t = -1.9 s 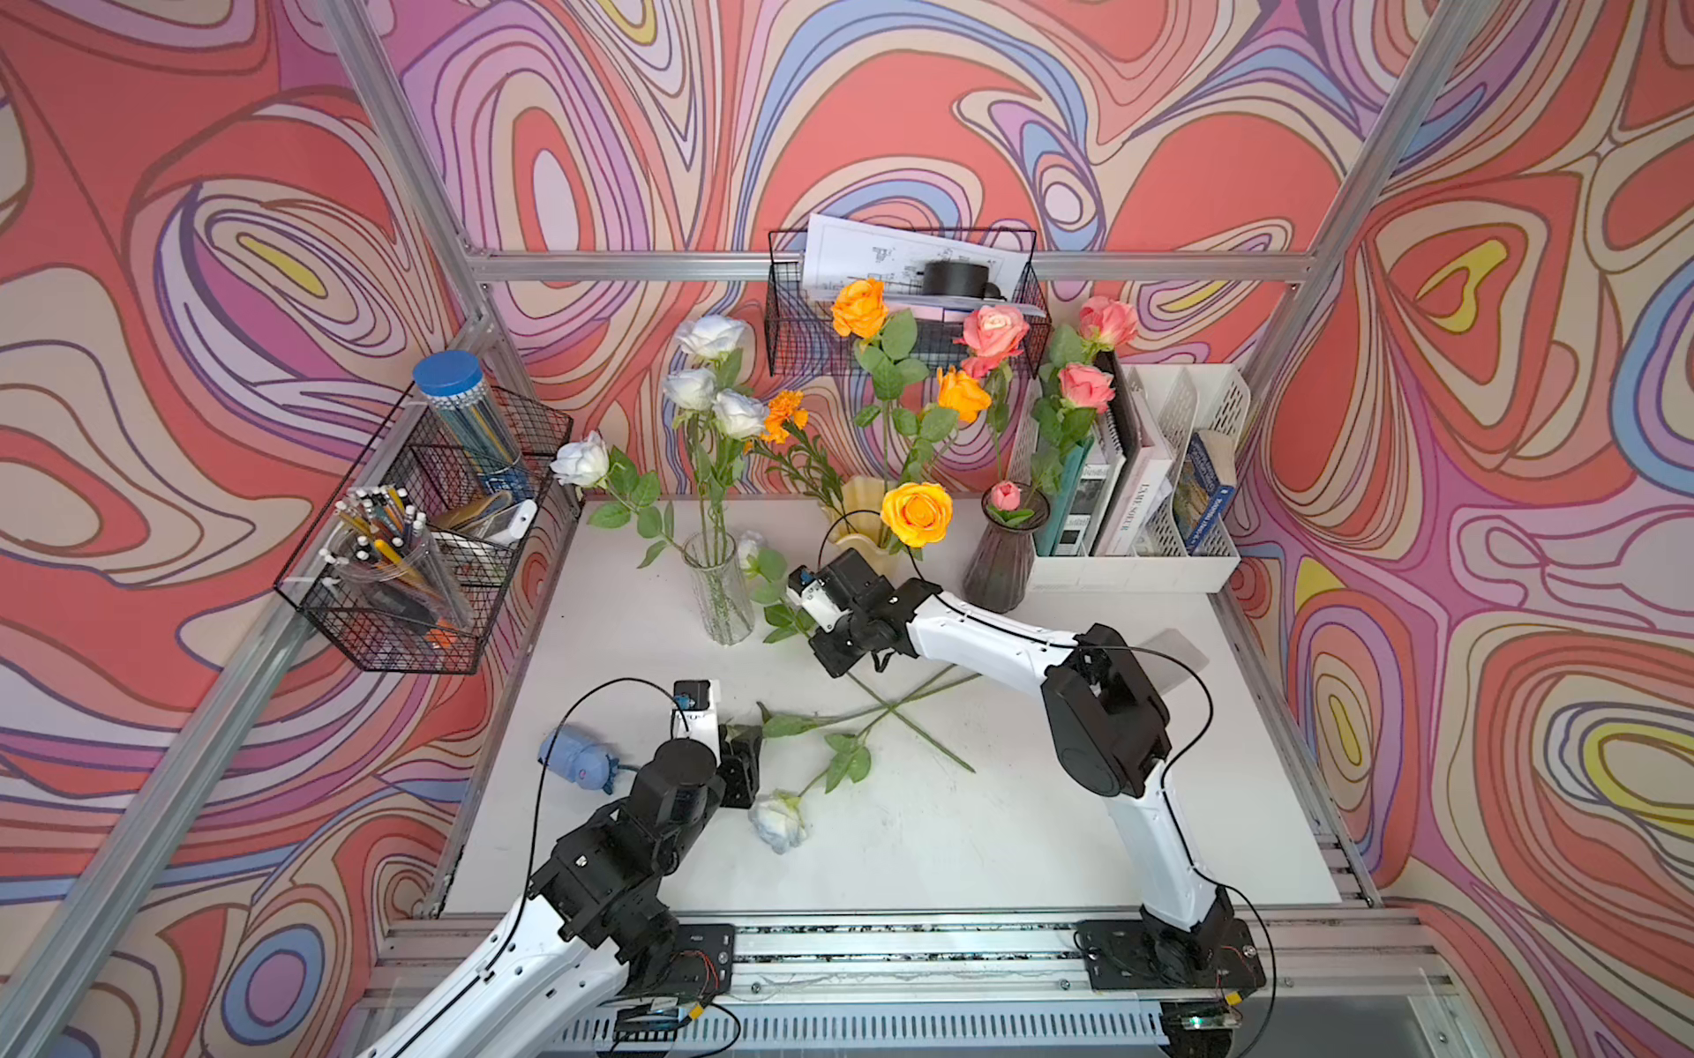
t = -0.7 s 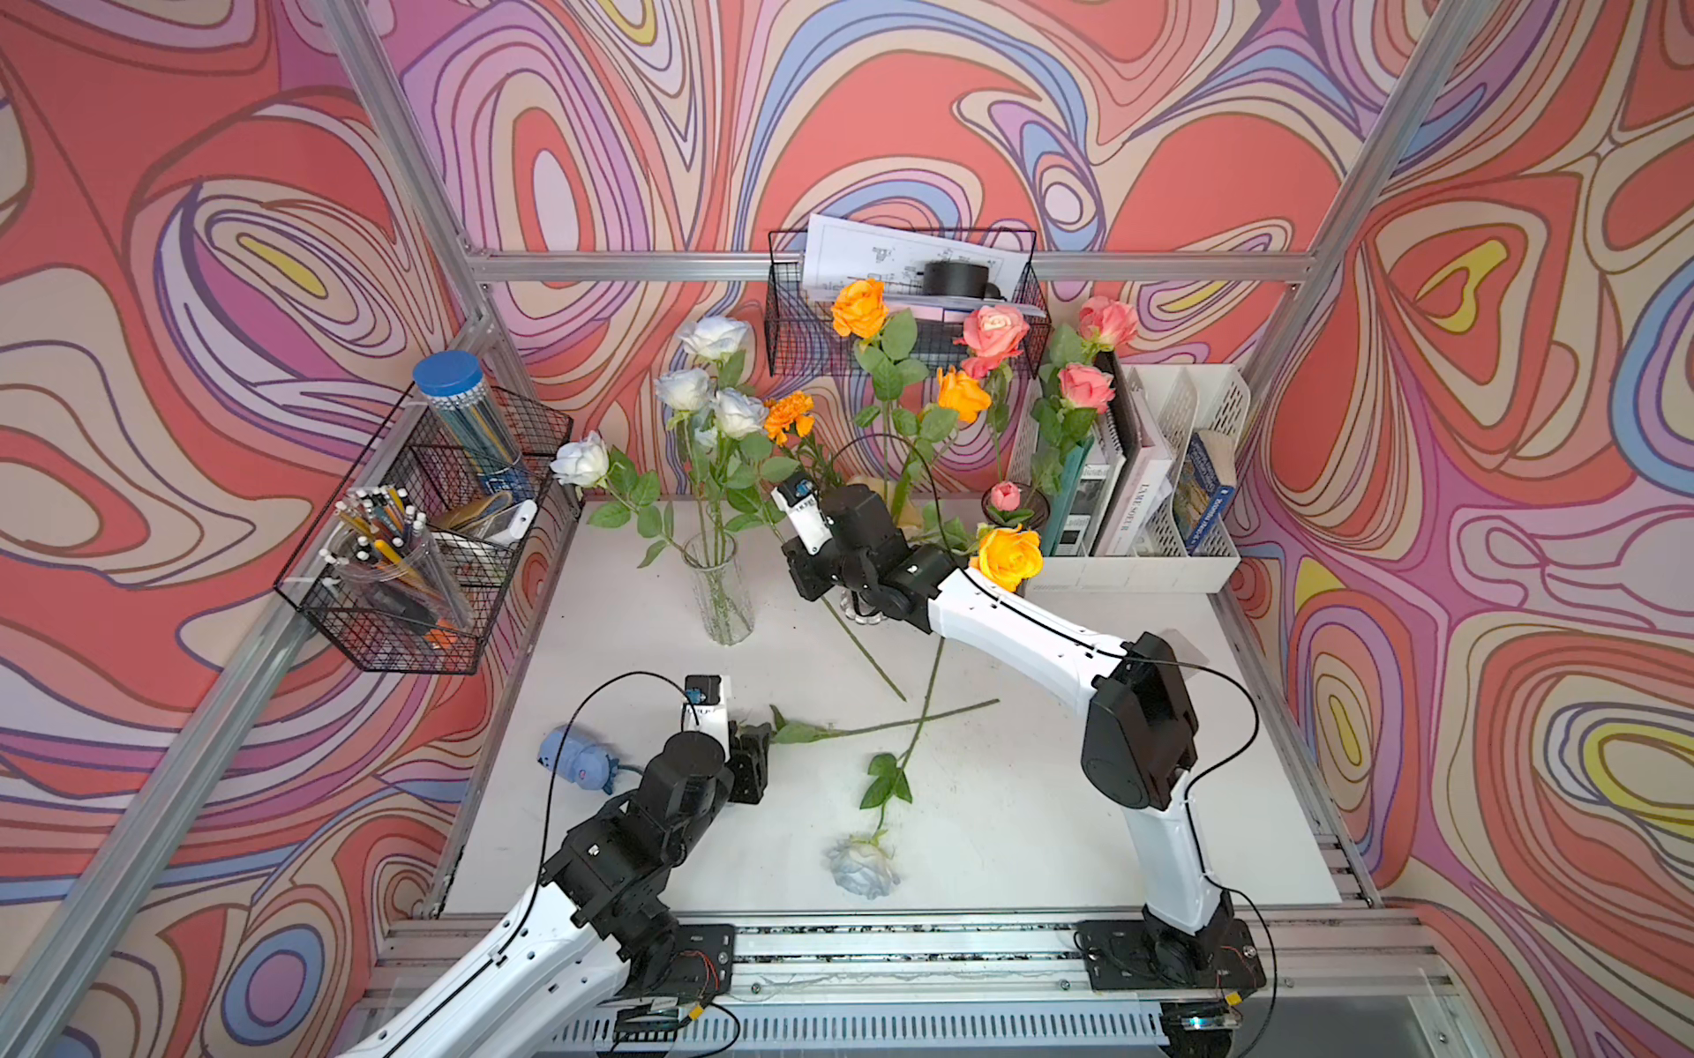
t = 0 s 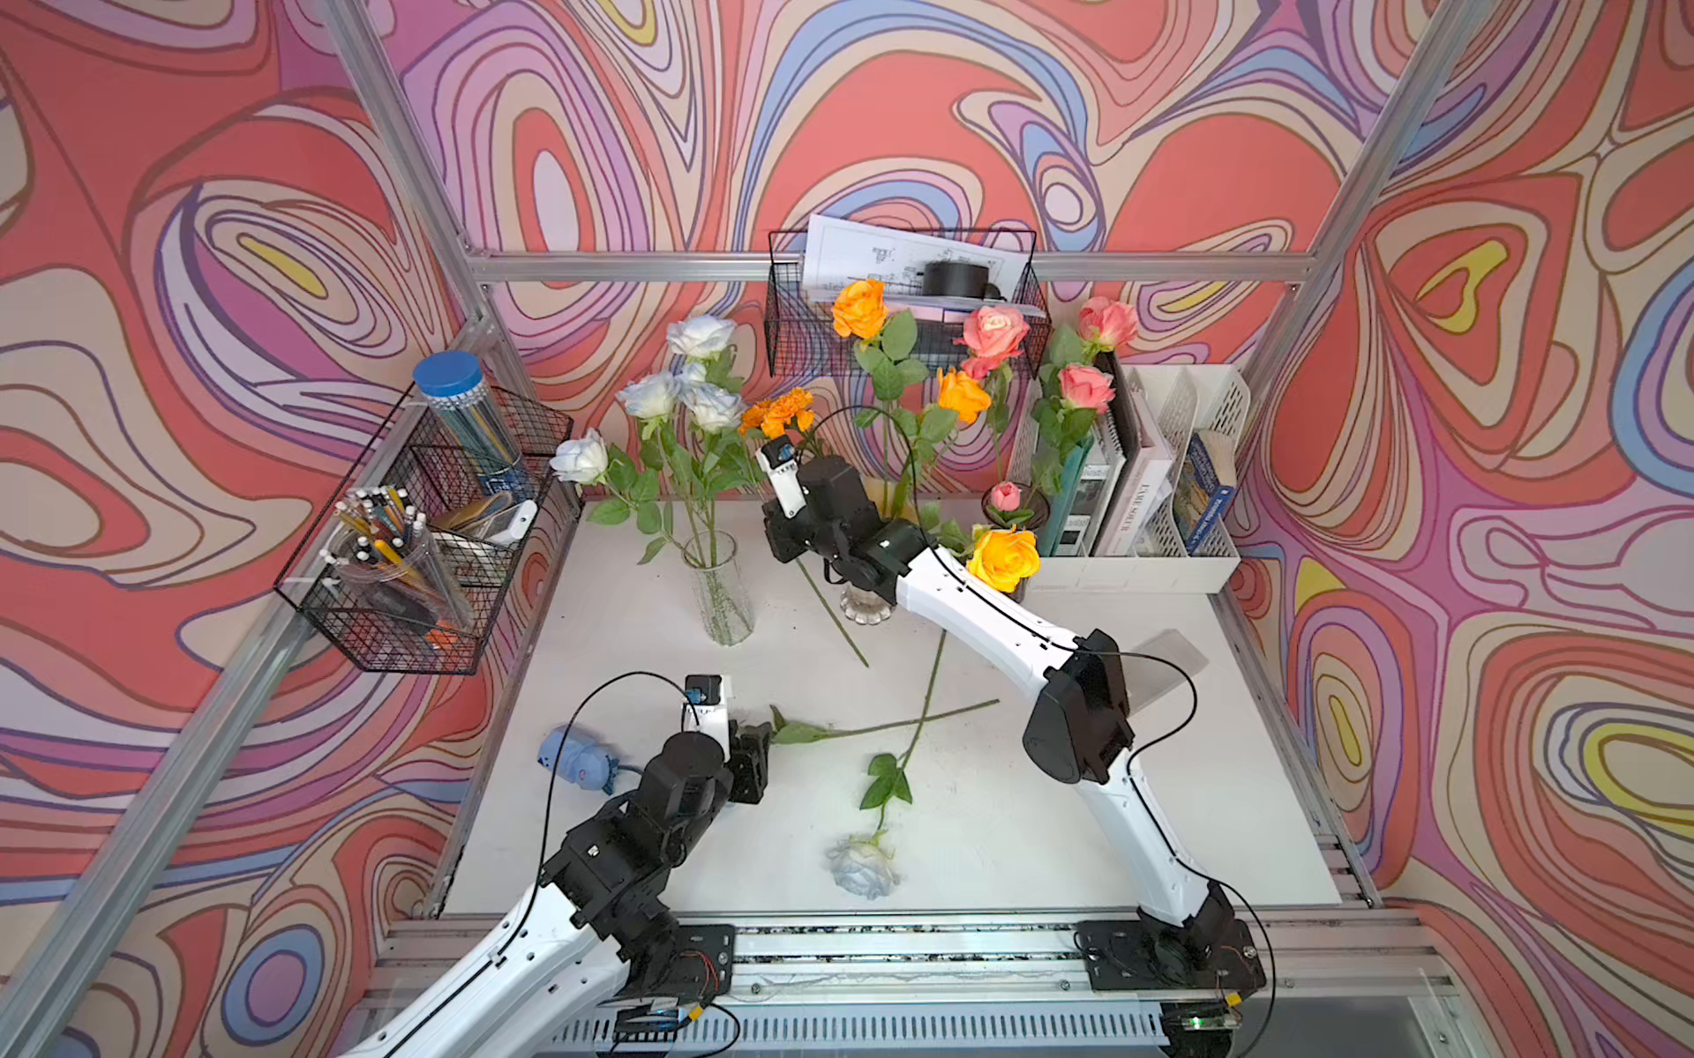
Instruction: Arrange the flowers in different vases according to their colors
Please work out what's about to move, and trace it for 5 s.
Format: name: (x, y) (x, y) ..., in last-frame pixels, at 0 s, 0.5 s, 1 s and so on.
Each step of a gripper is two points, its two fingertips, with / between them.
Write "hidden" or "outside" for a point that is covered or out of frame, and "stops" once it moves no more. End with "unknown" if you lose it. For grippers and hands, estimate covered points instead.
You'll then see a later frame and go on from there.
white rose with leafy stem: (733, 503) (747, 510) (784, 559) (831, 619) (852, 661) (744, 452) (666, 401) (658, 343) (674, 365) (680, 476) (674, 553)
robot's right gripper: (768, 506)/(770, 505) (781, 528)/(783, 527) (796, 560)/(798, 559) (836, 625)/(838, 623) (858, 677)/(859, 675) (775, 531)/(776, 529) (662, 465)/(664, 462) (662, 414)/(664, 412) (673, 412)/(675, 410) (681, 533)/(699, 506) (731, 510)/(760, 466)

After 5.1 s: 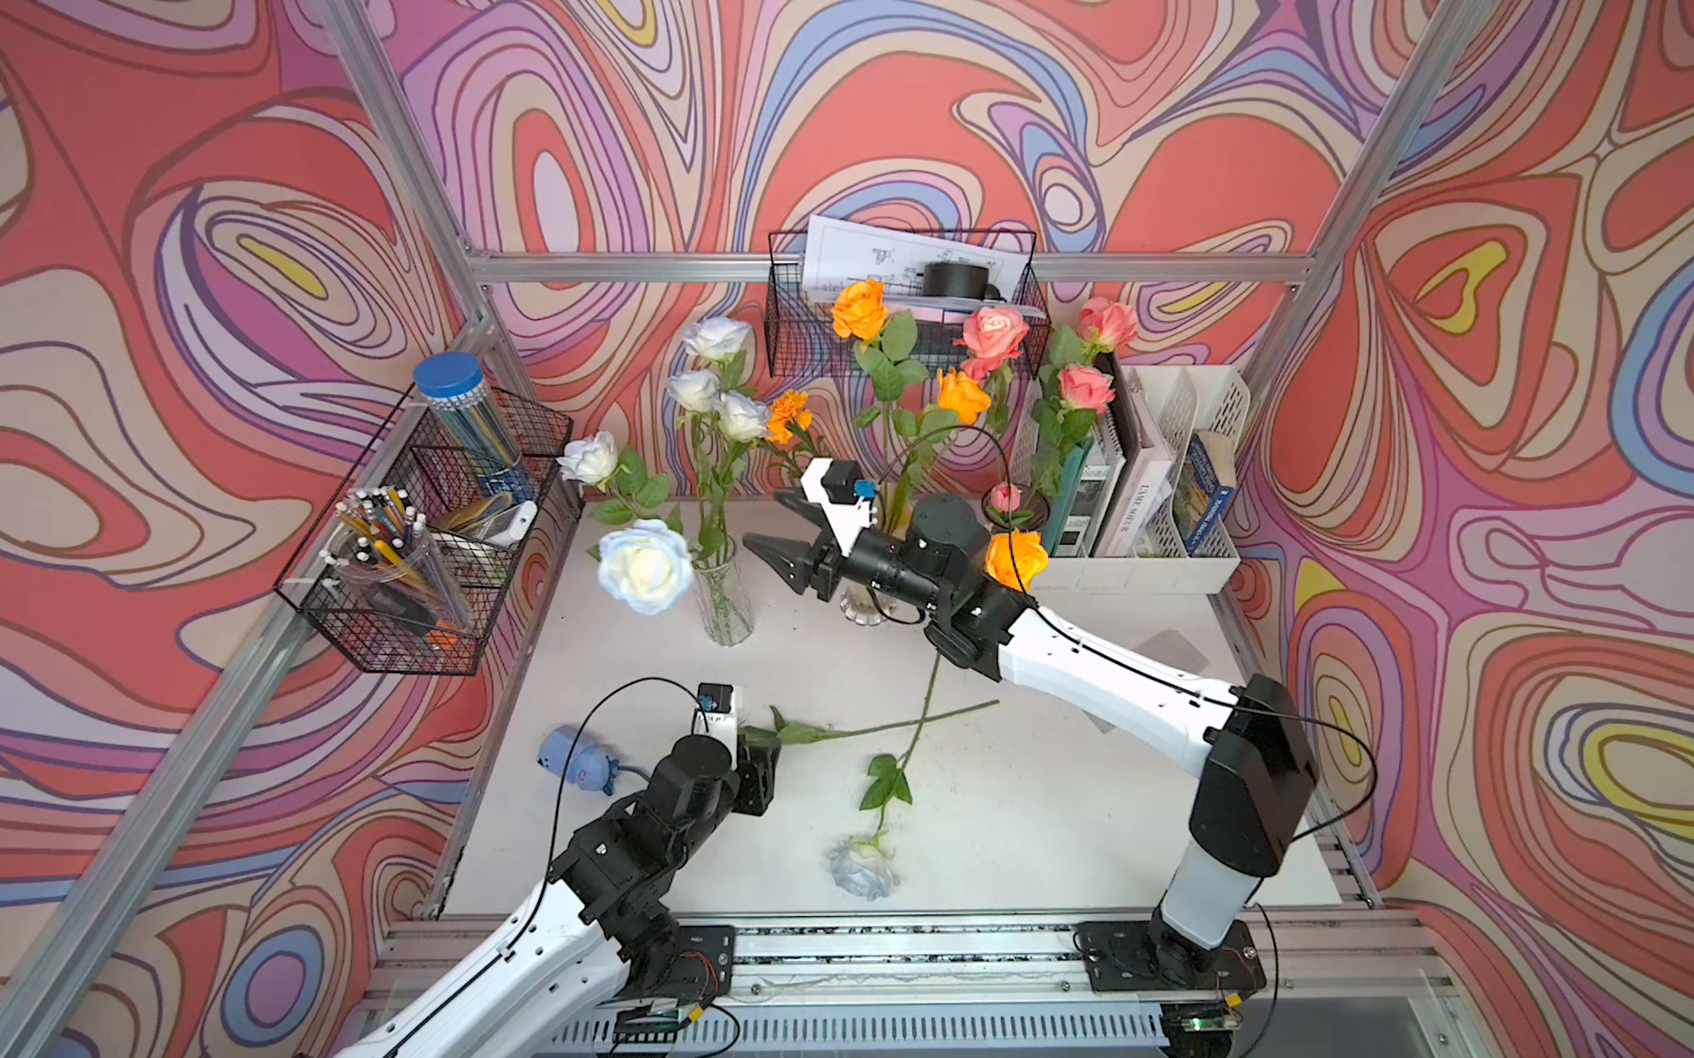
white rose with leafy stem: (672, 569) (740, 536) (697, 566) (709, 563) (709, 561) (709, 561) (709, 561) (704, 561) (664, 561) (662, 545) (678, 492)
white rose with slender stem: (839, 727) (839, 727) (838, 727) (833, 725) (830, 712) (827, 687) (802, 653) (753, 617) (643, 563) (617, 503) (614, 436)
robot's right gripper: (750, 545)/(777, 502) (837, 697)/(856, 661) (864, 741)/(876, 706) (865, 738)/(873, 710) (863, 725)/(864, 720) (861, 714)/(862, 710) (844, 664)/(846, 660) (792, 647)/(793, 643) (696, 605)/(698, 601) (671, 551)/(673, 547) (659, 494)/(661, 490)

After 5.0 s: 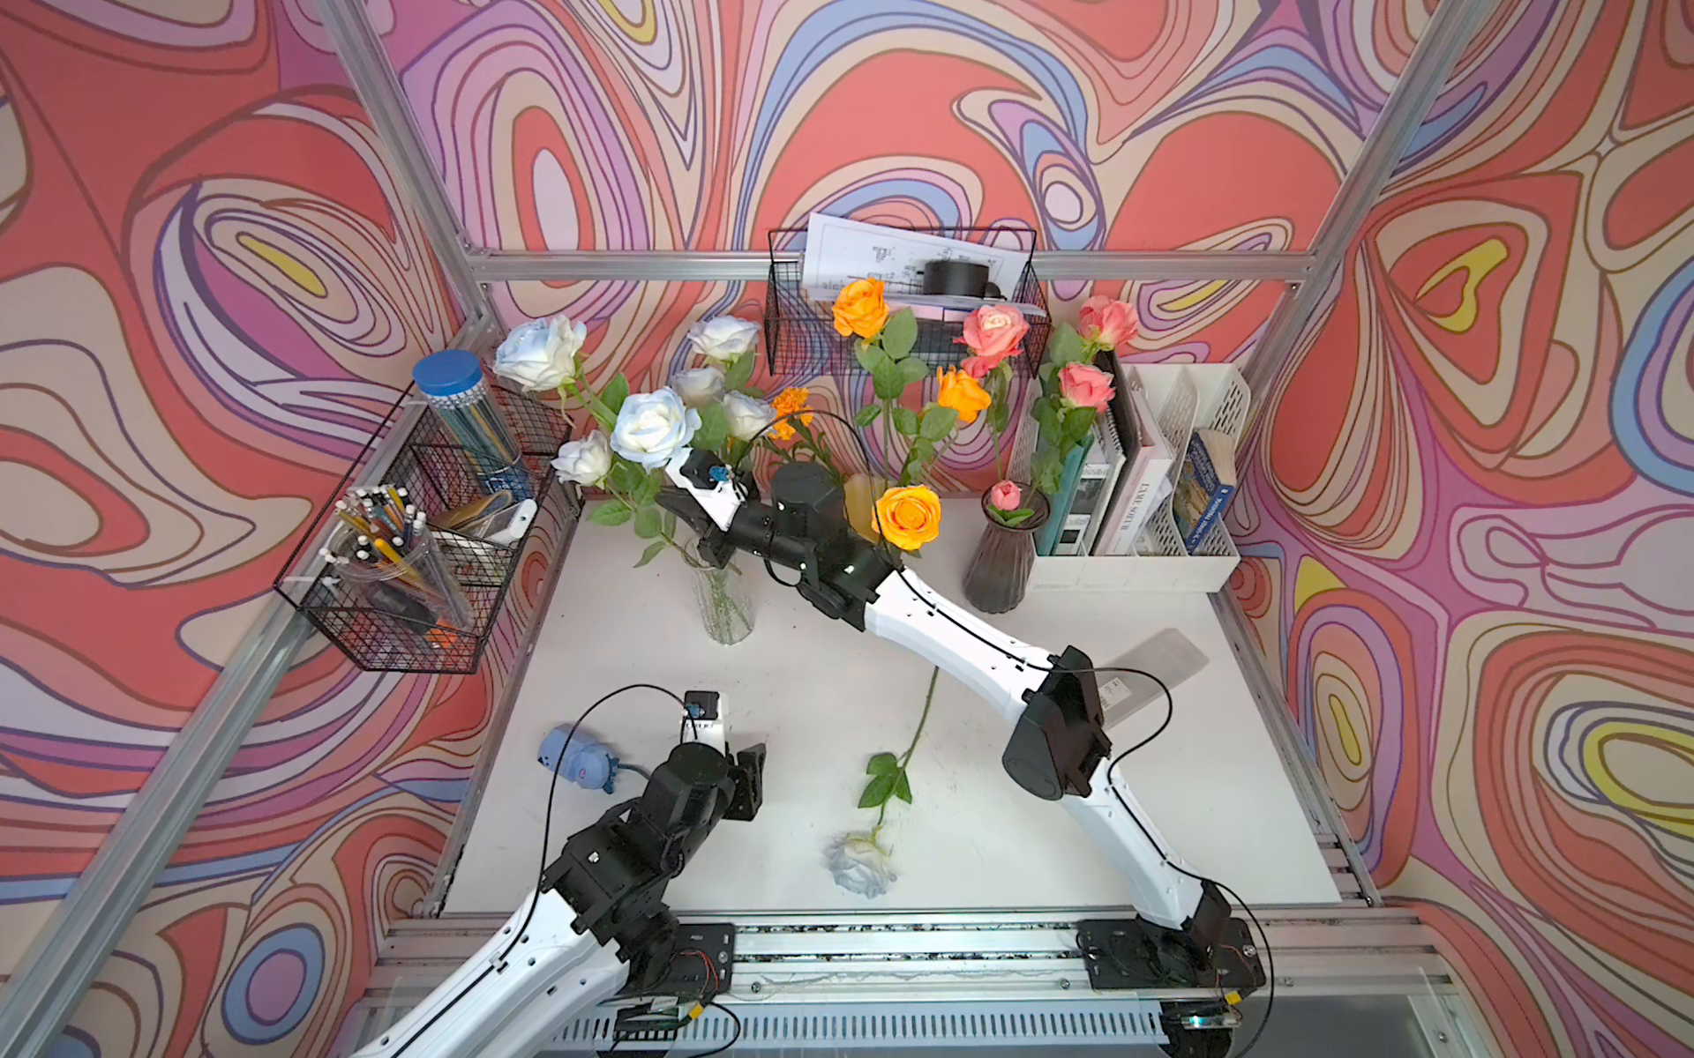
white rose with leafy stem: (678, 492) (679, 488) (689, 487) (703, 487) (707, 488) (714, 494) (740, 497) (775, 524) (791, 492) stops
white rose with slender stem: (614, 436) (616, 433) (622, 415) (632, 391) (639, 403) (643, 465) (641, 526) stops
robot's left gripper: (728, 747)/(763, 749) (730, 749)/(765, 751) (731, 750)/(766, 752) (732, 749)/(767, 752) (732, 749)/(767, 751) (732, 748)/(767, 751) (732, 748)/(767, 751) (733, 749)/(768, 751) (754, 739)/(788, 743) (762, 721)/(795, 725) (754, 722)/(786, 725)
robot's right gripper: (659, 494)/(661, 490) (658, 486)/(660, 483) (656, 479)/(658, 476) (655, 449)/(658, 445) (663, 478)/(665, 475) (669, 507)/(678, 497) (679, 530)/(703, 500) (742, 619)/(762, 590) (835, 683)/(858, 652) (896, 712)/(910, 678) (930, 709)/(926, 674)

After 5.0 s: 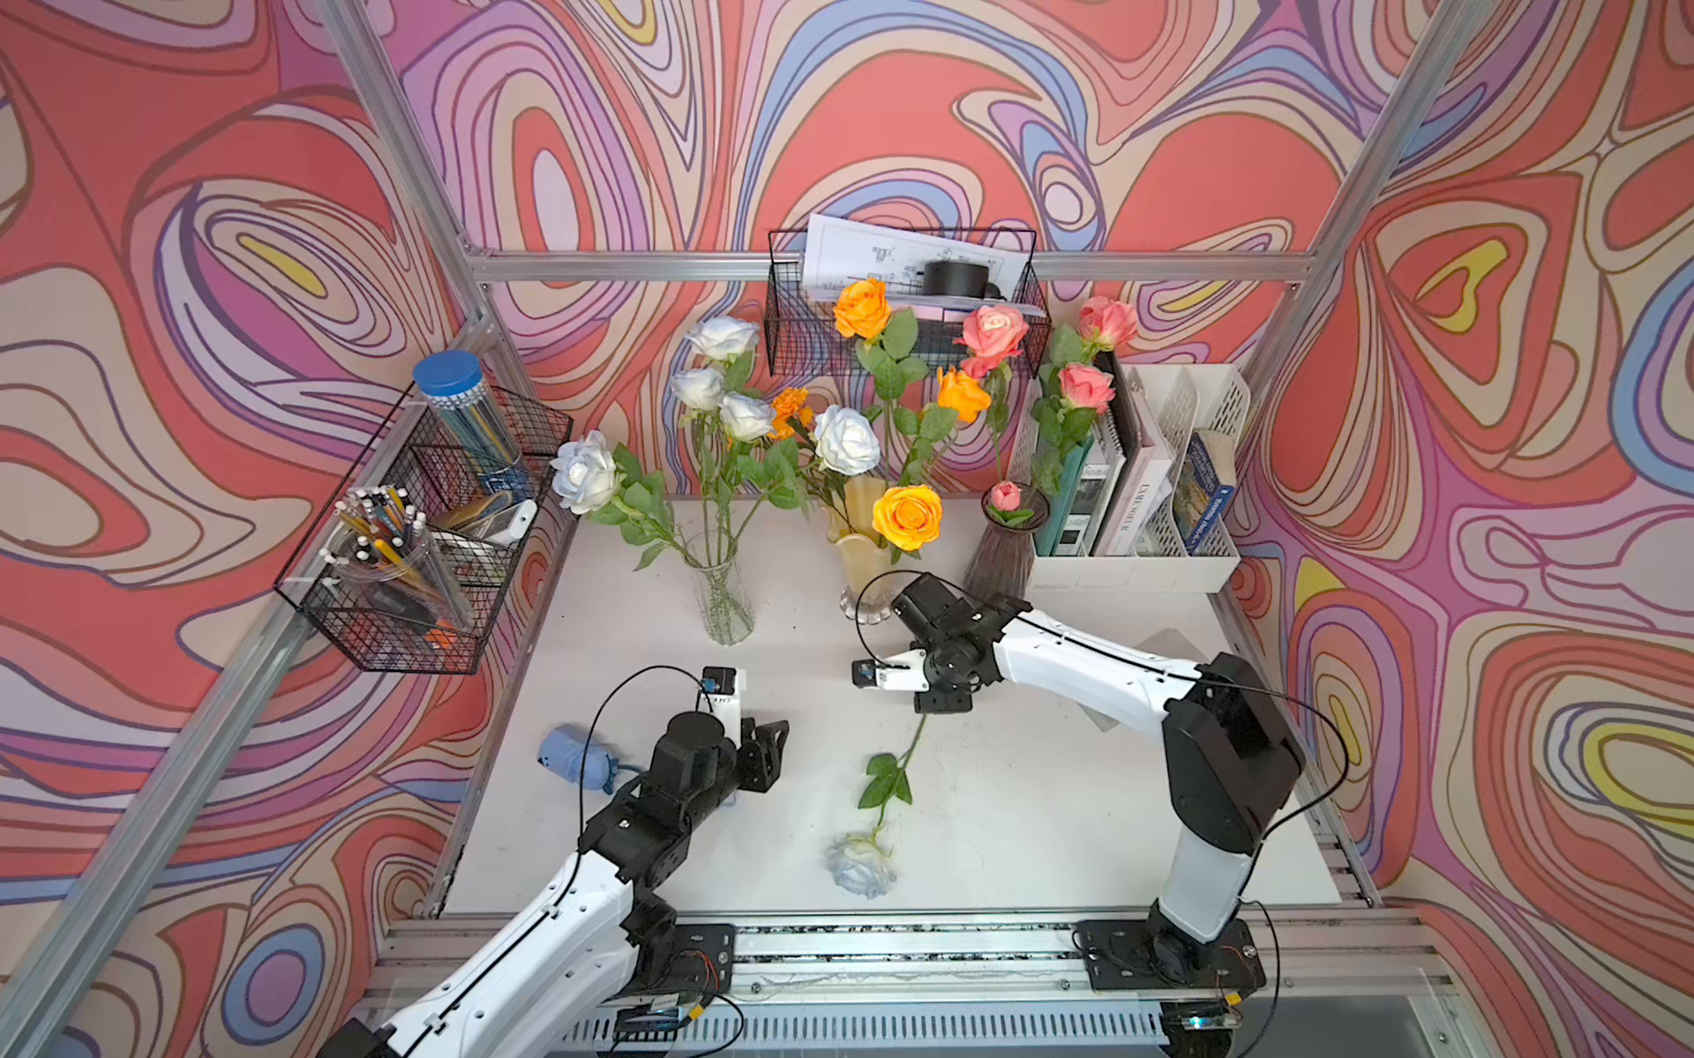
white rose with one leaf sprig: (887, 780) (887, 780) (887, 780) (872, 759) (864, 750) (850, 727) (849, 722) (852, 722) (852, 722) (852, 722) (843, 707)
robot's left gripper: (754, 722)/(786, 725) (754, 723)/(786, 726) (753, 720)/(784, 724) (752, 720)/(784, 723) (750, 722)/(782, 726) (746, 719)/(778, 722) (770, 730)/(796, 731) (771, 752)/(799, 751) stops
robot's right gripper: (930, 709)/(926, 674) (942, 742)/(927, 709) (918, 749)/(907, 728) (912, 746)/(910, 740) (906, 744)/(905, 742) (888, 724)/(888, 721) (884, 716)/(884, 714) (911, 710)/(909, 681) (920, 721)/(917, 694) (910, 734)/(908, 715) (906, 720)/(906, 717)

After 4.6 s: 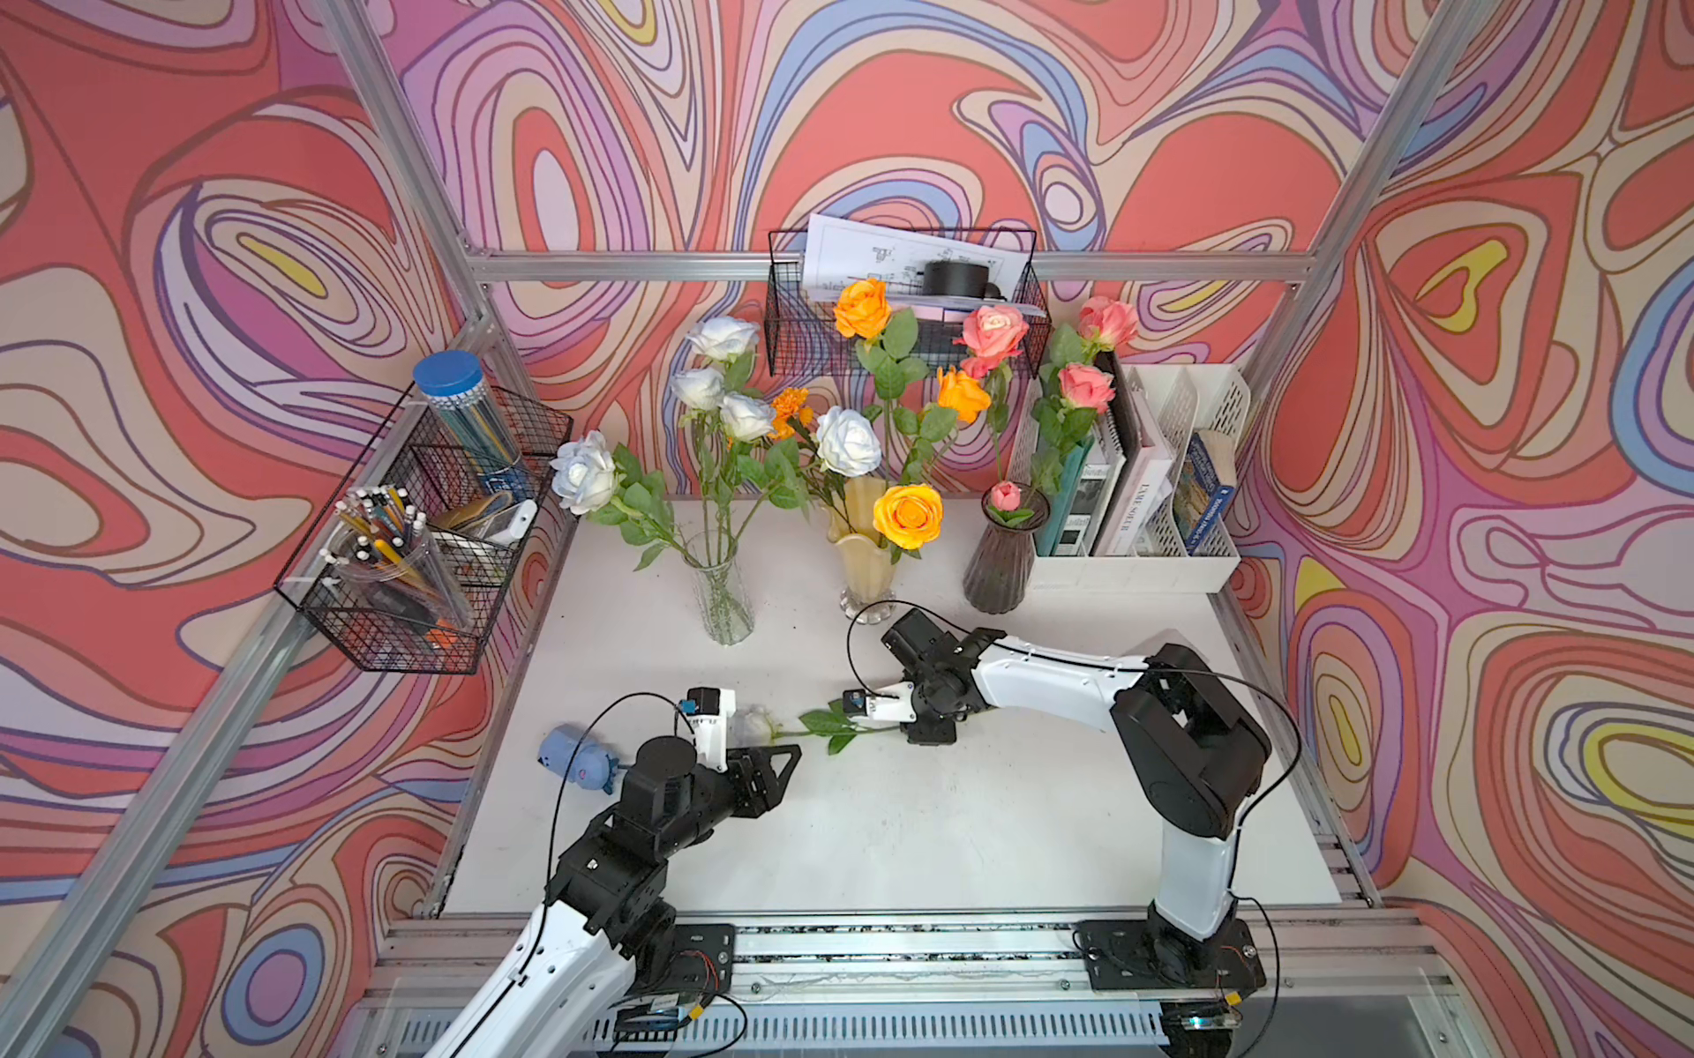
white rose with one leaf sprig: (852, 722) (840, 703) (805, 672) (742, 610) (685, 541) (630, 476) (638, 481) (655, 532) (666, 569) stops
robot's left gripper: (770, 752)/(798, 751) (766, 752)/(795, 752) (768, 748)/(794, 753) (791, 769)/(811, 782) (779, 776)/(806, 783) (776, 775)/(805, 782) (775, 773)/(803, 780) (774, 774)/(803, 781) (767, 768)/(798, 773) (745, 733)/(783, 733) (724, 682)/(787, 674)
robot's right gripper: (910, 730)/(909, 719) (906, 720)/(906, 717) (864, 682)/(864, 679) (805, 642)/(806, 639) (696, 516)/(697, 512) (655, 522)/(656, 519) (667, 514)/(669, 510) (677, 558)/(695, 521) (715, 590)/(744, 532) (804, 718)/(832, 647) (943, 633)/(1006, 593)

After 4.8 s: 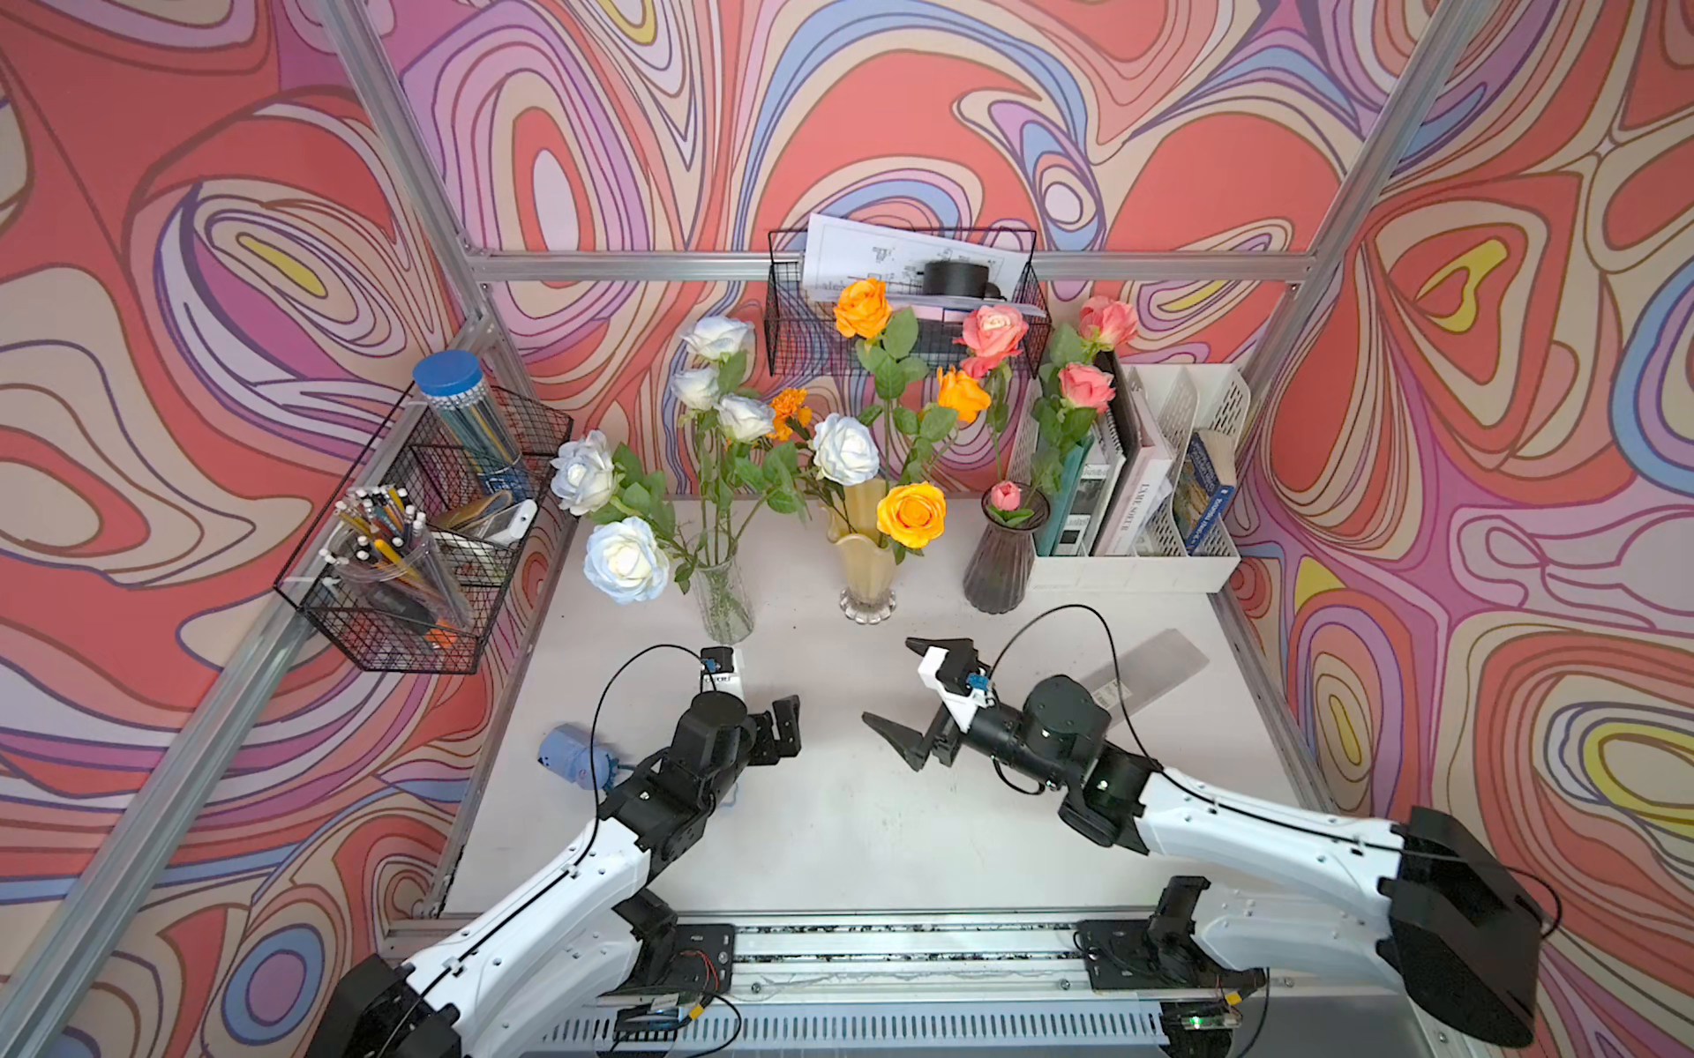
robot's left gripper: (735, 701)/(795, 697) (668, 655)/(733, 638) (618, 674)/(686, 660) (645, 646)/(709, 642) stops
robot's right gripper: (871, 710)/(913, 642) (1043, 567)/(1115, 565) (1097, 605)/(1164, 619) (1100, 580)/(1166, 594) (1090, 573)/(1154, 586) (1073, 626)/(1137, 633) (1077, 609)/(1141, 617) stops

